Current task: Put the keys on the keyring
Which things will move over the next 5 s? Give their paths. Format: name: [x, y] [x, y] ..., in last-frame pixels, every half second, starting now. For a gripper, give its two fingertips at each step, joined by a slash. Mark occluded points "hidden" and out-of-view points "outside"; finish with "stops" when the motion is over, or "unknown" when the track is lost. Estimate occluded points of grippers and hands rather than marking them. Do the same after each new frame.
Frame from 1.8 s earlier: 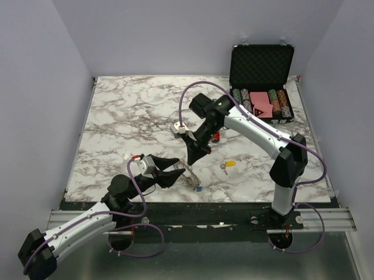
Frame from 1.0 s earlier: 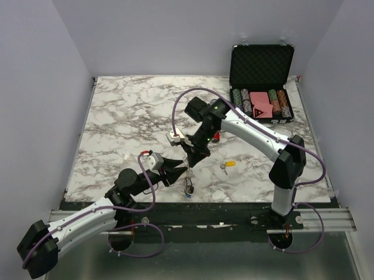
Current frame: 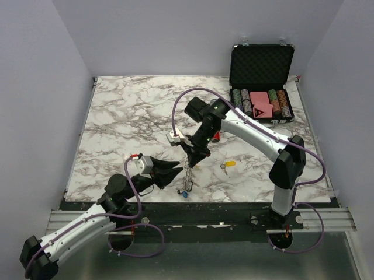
robot's left gripper: [180, 162]/[183, 167] [183, 161]/[185, 164] [186, 161]/[187, 164] [187, 163]/[188, 165] [188, 165]/[189, 165] [189, 166]/[189, 166] [189, 167]/[189, 167] [184, 168]/[184, 168] [182, 163]/[182, 163] stops
robot's right gripper: [190, 167]/[190, 167] [190, 167]/[190, 167] [190, 167]/[190, 167] [190, 167]/[190, 167] [190, 167]/[190, 167] [190, 168]/[190, 168] [191, 168]/[191, 168] [194, 173]/[190, 167] [187, 164]/[184, 157] [183, 162]/[181, 158] [183, 164]/[182, 163]

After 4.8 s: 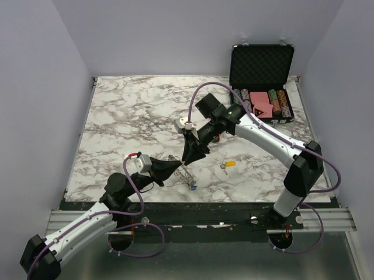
robot's left gripper: [181, 162]/[181, 162] [181, 162]/[181, 162] [181, 162]/[181, 162] [180, 161]/[180, 162] [170, 158]/[173, 162] [171, 160]/[173, 162] [175, 164]/[176, 167] [177, 167]/[179, 170] [175, 163]/[177, 166] [177, 161]/[179, 163] [177, 160]/[178, 163]

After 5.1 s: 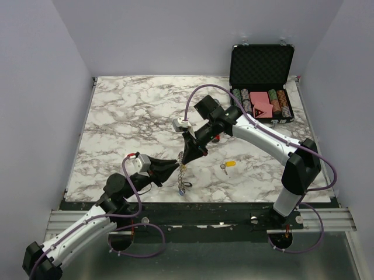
metal keyring holder with rings and tagged keys: [182, 173] [183, 173] [183, 174] [183, 174] [183, 174] [182, 174] [179, 174] [174, 173] stops
robot's left gripper: [177, 160]/[179, 163] [179, 160]/[180, 163] [181, 162]/[181, 163] [182, 163]/[182, 164] [182, 163]/[182, 164] [180, 165]/[180, 165] [178, 165]/[178, 165] [172, 159]/[172, 159] [172, 165]/[172, 165] stops
robot's right gripper: [182, 163]/[182, 163] [183, 163]/[183, 163] [183, 164]/[183, 164] [183, 164]/[183, 164] [183, 164]/[183, 164] [186, 167]/[182, 160] [206, 147]/[204, 136] [225, 156]/[226, 147] [227, 162]/[226, 154] [226, 167]/[223, 160] [226, 166]/[224, 160]

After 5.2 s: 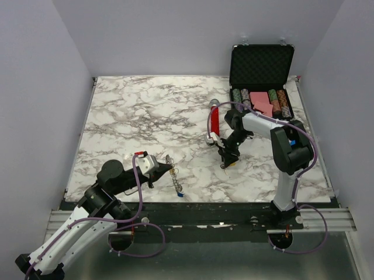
metal keyring holder with rings and tagged keys: [174, 176] [173, 176] [173, 176] [174, 176] [180, 169] [187, 165] [187, 169] [183, 165] stops
silver key with yellow tag: [228, 166] [228, 166] [228, 167] [227, 166] [213, 158] [200, 152] [197, 153] [193, 152] [191, 153] [189, 154] [188, 155]
robot's left gripper: [172, 166]/[172, 166] [172, 166]/[172, 166] [173, 166]/[173, 166] [173, 166]/[173, 166] [181, 163]/[181, 163] [187, 155]/[187, 155] [186, 156]/[186, 156] [183, 151]/[183, 151] stops
robot's right gripper: [225, 167]/[223, 162] [225, 166]/[224, 163] [225, 165]/[225, 165] [224, 162]/[224, 162] [211, 143]/[211, 143] [201, 145]/[201, 145] [199, 145]/[199, 145] [193, 148]/[193, 148] [191, 148]/[191, 148] [188, 150]/[188, 150] [187, 150]/[187, 150]

